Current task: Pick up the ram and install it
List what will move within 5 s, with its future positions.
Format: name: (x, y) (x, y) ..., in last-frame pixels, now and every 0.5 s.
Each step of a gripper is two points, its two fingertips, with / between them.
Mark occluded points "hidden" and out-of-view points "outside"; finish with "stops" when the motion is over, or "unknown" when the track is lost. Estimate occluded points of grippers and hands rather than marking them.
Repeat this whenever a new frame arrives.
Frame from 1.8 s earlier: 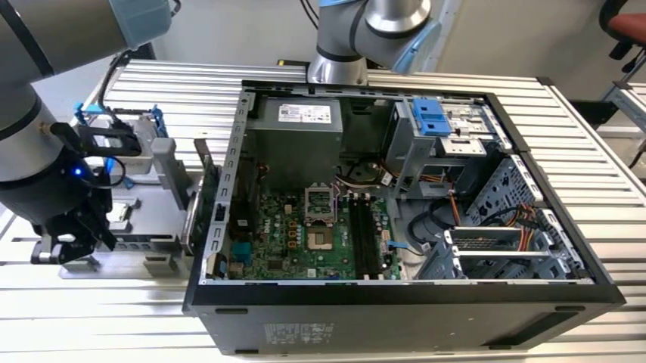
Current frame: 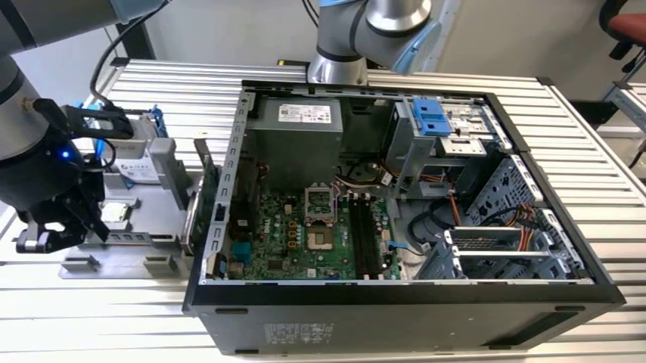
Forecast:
RAM stick: (97, 239) (95, 236) (93, 234) (91, 231) (88, 228) (86, 224) (83, 221) (80, 217) (77, 213) (74, 209) (71, 206)
gripper: (98, 236)/(98, 236) (96, 233)/(96, 233) (94, 231)/(94, 231) (91, 228)/(91, 228) (89, 225)/(89, 225) (86, 222)/(86, 222) (84, 218)/(84, 218) (81, 215)/(81, 215) (77, 210)/(77, 210) (75, 207)/(75, 207) (71, 203)/(71, 203)

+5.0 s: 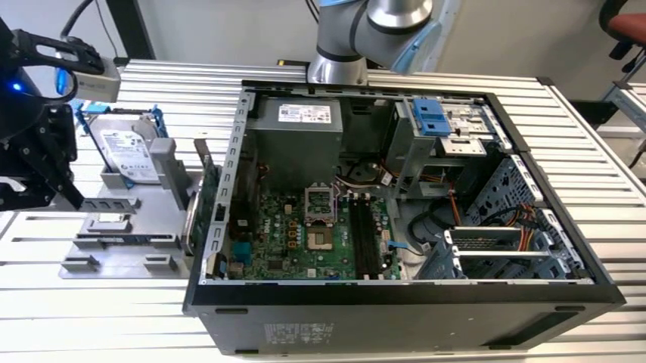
RAM stick: (71, 206) (66, 201) (62, 196) (59, 191) (54, 186) (50, 181) (47, 177) (44, 173) (40, 168) (37, 165) (35, 163)
gripper: (71, 203)/(71, 203) (68, 198)/(68, 198) (64, 193)/(64, 193) (59, 188)/(59, 188) (55, 183)/(55, 183) (51, 177)/(51, 177) (47, 173)/(47, 173) (44, 168)/(44, 168) (41, 164)/(41, 164) (38, 161)/(38, 161) (36, 158)/(36, 158)

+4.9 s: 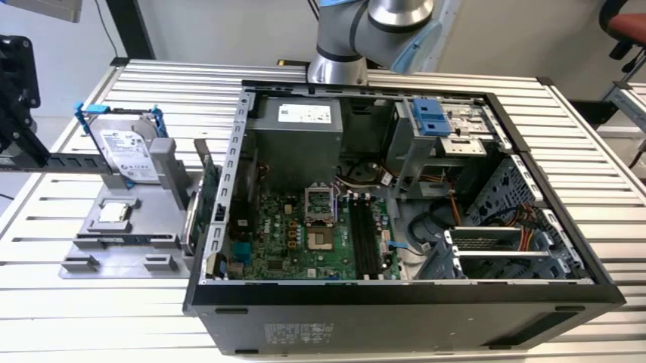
RAM stick: (35, 163) (34, 161) (32, 159) (32, 159) (38, 158) (49, 158) (60, 158) (71, 158) (83, 158) (94, 159) (105, 159)
gripper: (36, 159)/(36, 159) (34, 156)/(34, 156) (33, 154)/(33, 154) (32, 153)/(32, 153) (36, 153)/(36, 153) (48, 154)/(48, 154) (61, 154)/(61, 154) (74, 154)/(74, 154) (86, 154)/(86, 154) (99, 154)/(99, 154) (111, 155)/(111, 155)

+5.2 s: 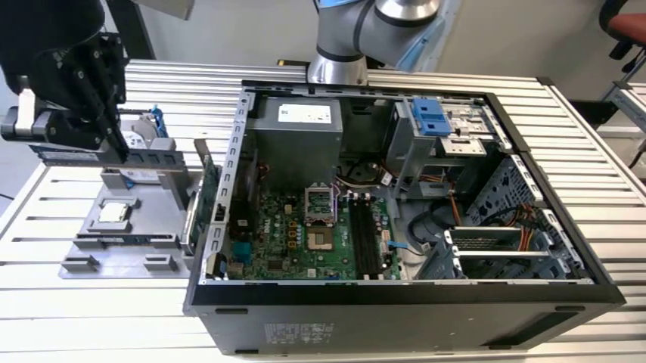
RAM stick: (110, 159) (122, 159) (135, 159) (147, 159) (159, 159) (171, 159) (183, 159) (196, 159) (209, 159) (222, 159) (234, 159)
gripper: (116, 155)/(116, 155) (129, 155)/(129, 155) (142, 155)/(142, 155) (155, 156)/(155, 156) (168, 156)/(168, 156) (180, 156)/(180, 156) (193, 156)/(193, 156) (205, 156)/(205, 156) (217, 157)/(217, 157) (229, 157)/(229, 157) (240, 157)/(240, 157)

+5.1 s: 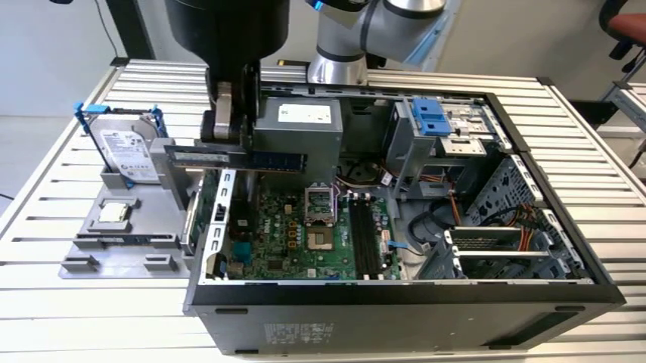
RAM stick: (236, 159) (246, 159) (256, 159) (266, 159) (275, 159) (285, 159) (295, 159) (304, 159) (313, 159) (322, 159) (332, 159)
gripper: (242, 157)/(242, 157) (252, 157)/(252, 157) (262, 157)/(262, 157) (271, 158)/(271, 158) (280, 158)/(280, 158) (291, 158)/(291, 158) (300, 158)/(300, 158) (311, 158)/(311, 158) (321, 158)/(321, 158) (330, 159)/(330, 159) (338, 159)/(338, 159)

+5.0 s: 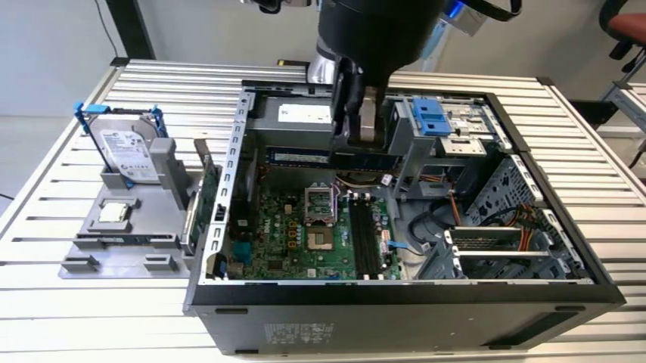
RAM stick: (332, 159) (343, 159) (353, 160) (362, 160) (374, 161) (387, 161) (394, 161) (400, 161) (406, 161) (412, 161) (418, 161)
gripper: (338, 159)/(338, 159) (348, 159)/(348, 159) (355, 159)/(355, 159) (367, 160)/(367, 160) (377, 160)/(377, 160) (391, 160)/(391, 160) (397, 160)/(397, 160) (404, 160)/(404, 160) (410, 161)/(410, 161) (416, 161)/(416, 161) (421, 161)/(421, 161)

